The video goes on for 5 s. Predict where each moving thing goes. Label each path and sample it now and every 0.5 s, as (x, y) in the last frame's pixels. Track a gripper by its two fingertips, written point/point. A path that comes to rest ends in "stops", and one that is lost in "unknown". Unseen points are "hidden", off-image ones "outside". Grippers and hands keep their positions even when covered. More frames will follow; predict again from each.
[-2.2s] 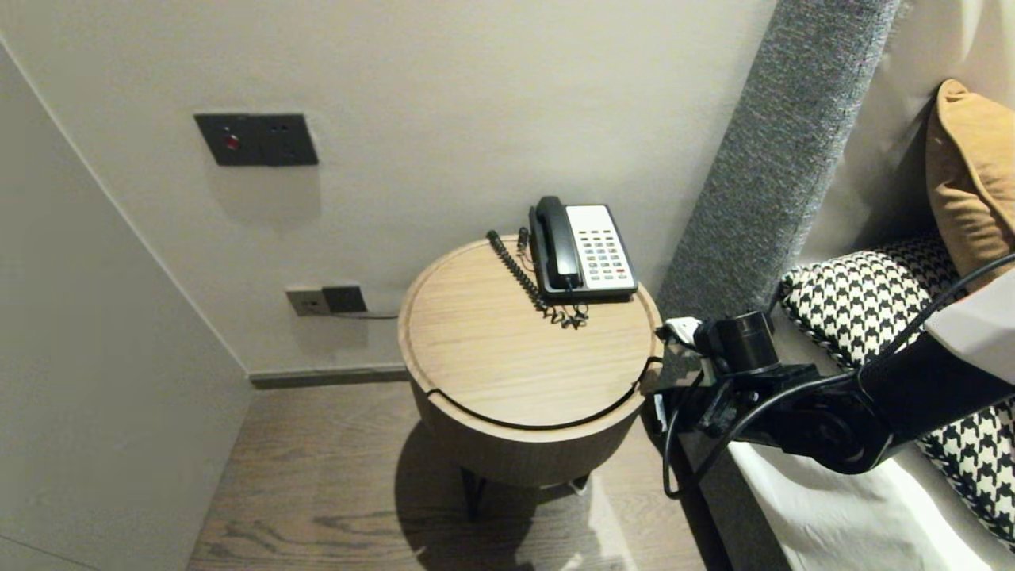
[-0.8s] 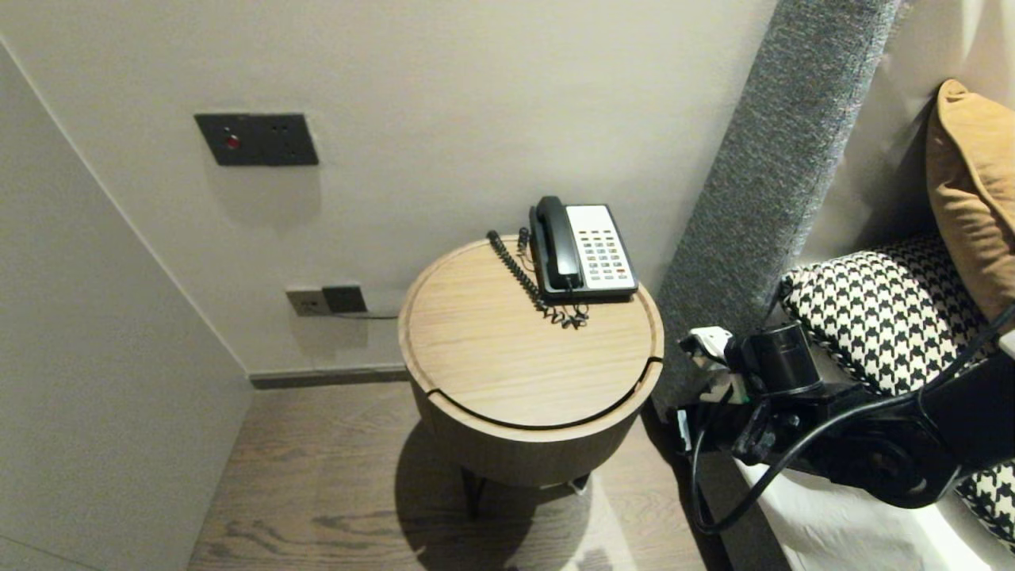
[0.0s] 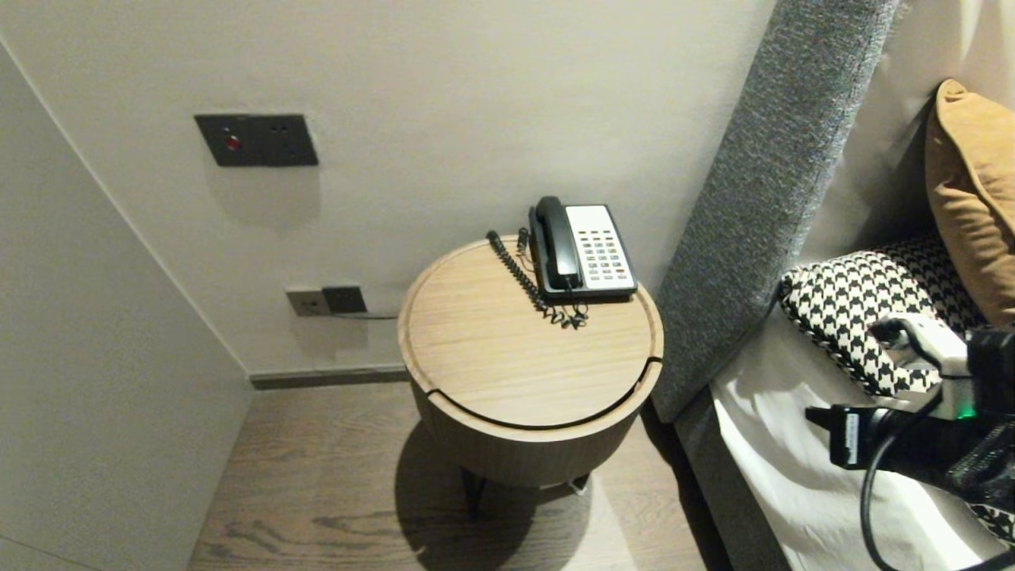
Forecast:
robot's right gripper: (805, 412)/(808, 412) (935, 418)/(939, 418) (969, 568)/(973, 568) outside outside outside outside stops

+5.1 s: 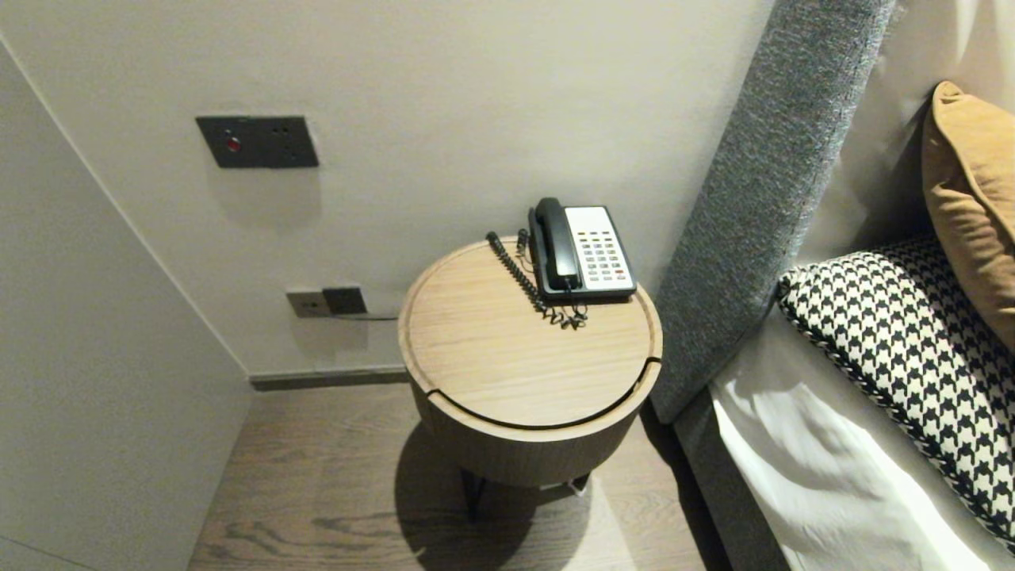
robot's left gripper: outside outside outside outside outside outside outside (126, 364)/(128, 363) (292, 344)/(293, 343) (392, 362)/(394, 361) (432, 362)/(434, 362)

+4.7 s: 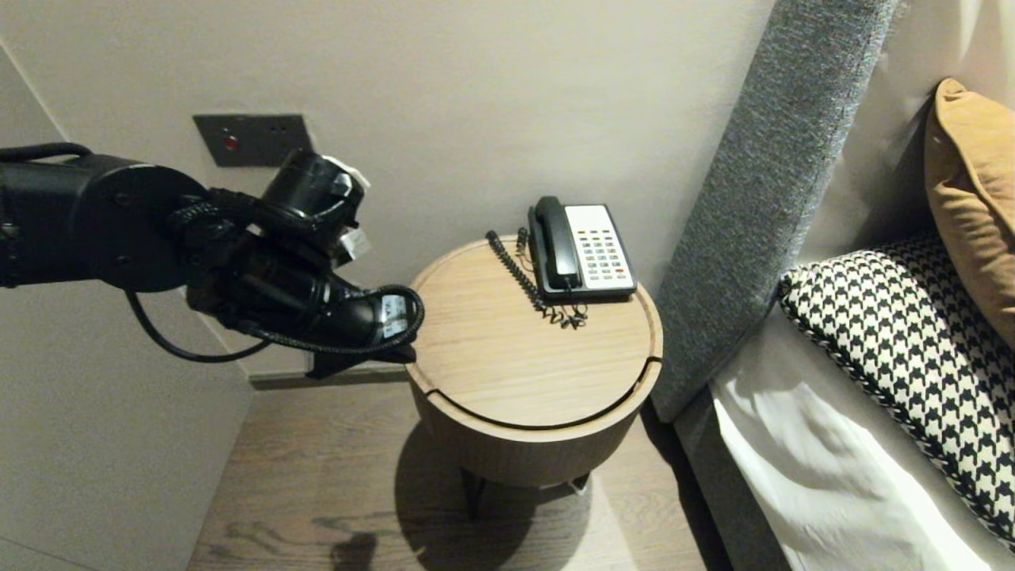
wooden drawer with curved front: (533, 397) (533, 397) (533, 397) (533, 399) (535, 407) (540, 424) (549, 449) (553, 460) (557, 471) (558, 474) (563, 489)
black remote control: hidden hidden hidden hidden hidden hidden (551, 449) (554, 462) (557, 475) (558, 479) (563, 493)
robot's left gripper: (411, 358)/(413, 358) (437, 362)/(438, 361) (446, 370)/(448, 369) (452, 384)/(453, 383) (449, 399)/(450, 399) (444, 419)/(445, 419) (448, 454)/(450, 453) (453, 494)/(454, 494) (460, 513)/(462, 513) (471, 490)/(472, 490) (471, 516)/(473, 516)

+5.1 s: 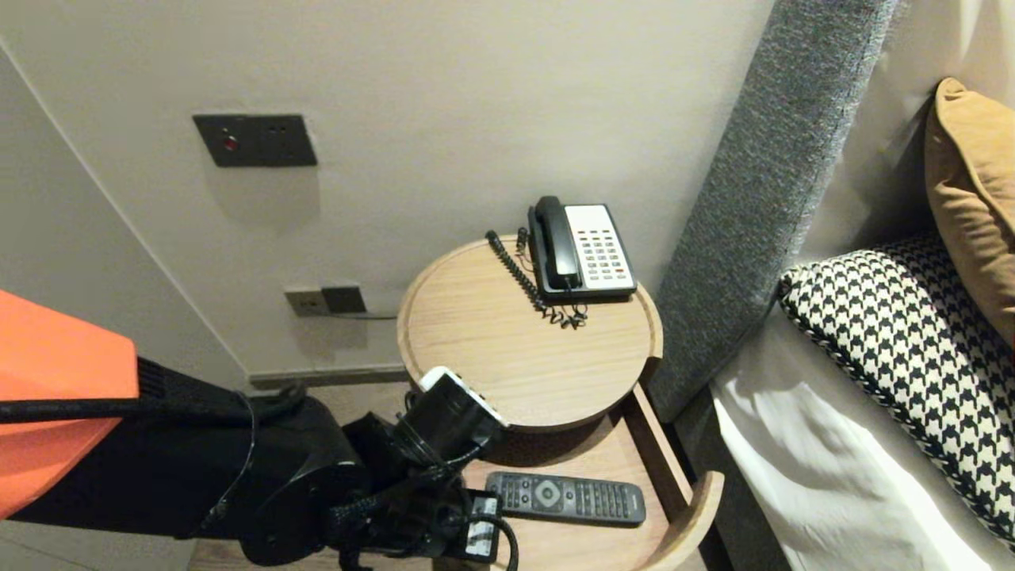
black remote control: (565, 498) (567, 506) (568, 508) (568, 506) (568, 506) (568, 506) (568, 506) (568, 506) (568, 506) (568, 510) (568, 520)
robot's left gripper: (473, 529)/(474, 530) (484, 569)/outside (495, 506)/(497, 507) (511, 447)/(513, 448) (561, 441)/(562, 442) (584, 476)/(585, 477) (597, 519)/(600, 523) (581, 507)/(614, 567) (580, 491)/(623, 568) (569, 488)/(613, 569) (568, 491)/outside

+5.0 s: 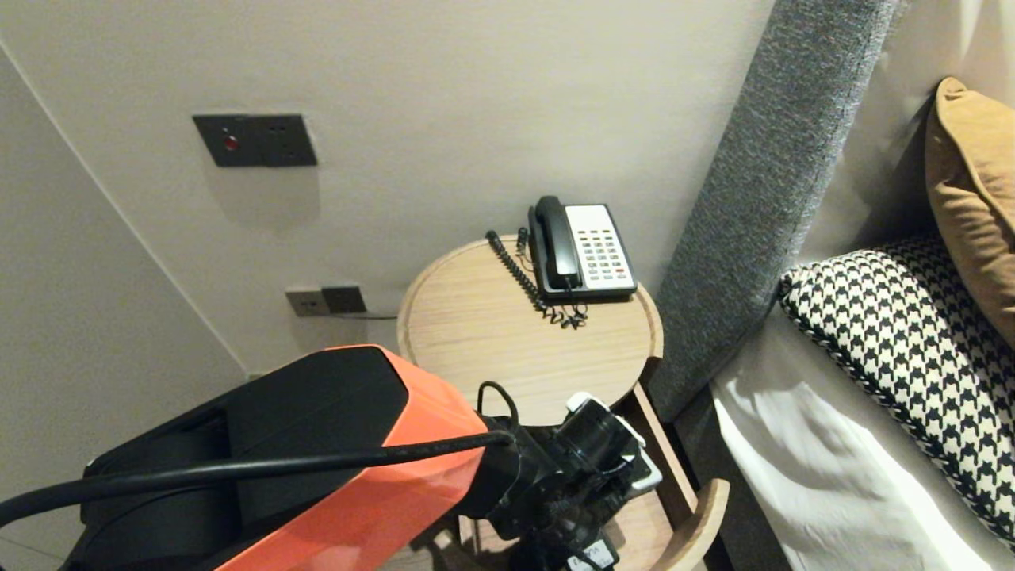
black remote control: (568, 520) (568, 520) (570, 522) (572, 523) (575, 524) (581, 513) (585, 492) (578, 467) (546, 408) (513, 350) (479, 344)
robot's left gripper: (568, 491)/outside (568, 489)/outside (580, 475)/(627, 555) (585, 474)/(631, 553) (594, 494)/(616, 533) (600, 482)/(622, 519) (603, 458)/(627, 495) (598, 434)/(624, 471) (588, 388)/(617, 422) (525, 315)/(558, 335) (476, 309)/(512, 317)

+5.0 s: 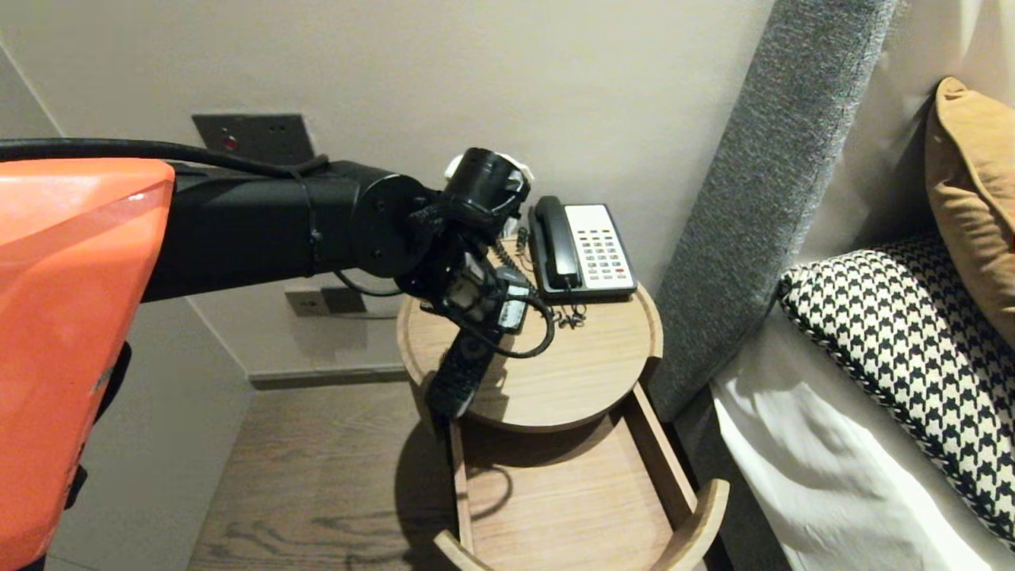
robot's left gripper: (476, 309)/(512, 317) (472, 313)/(507, 311) (473, 328)/(507, 323) (463, 328)/(495, 323) (462, 335)/(493, 330) (461, 337)/(492, 331) (461, 337)/(492, 332) (450, 331)/(501, 321) (424, 292)/(489, 277) (328, 258)/(329, 257) (100, 291)/(103, 291)

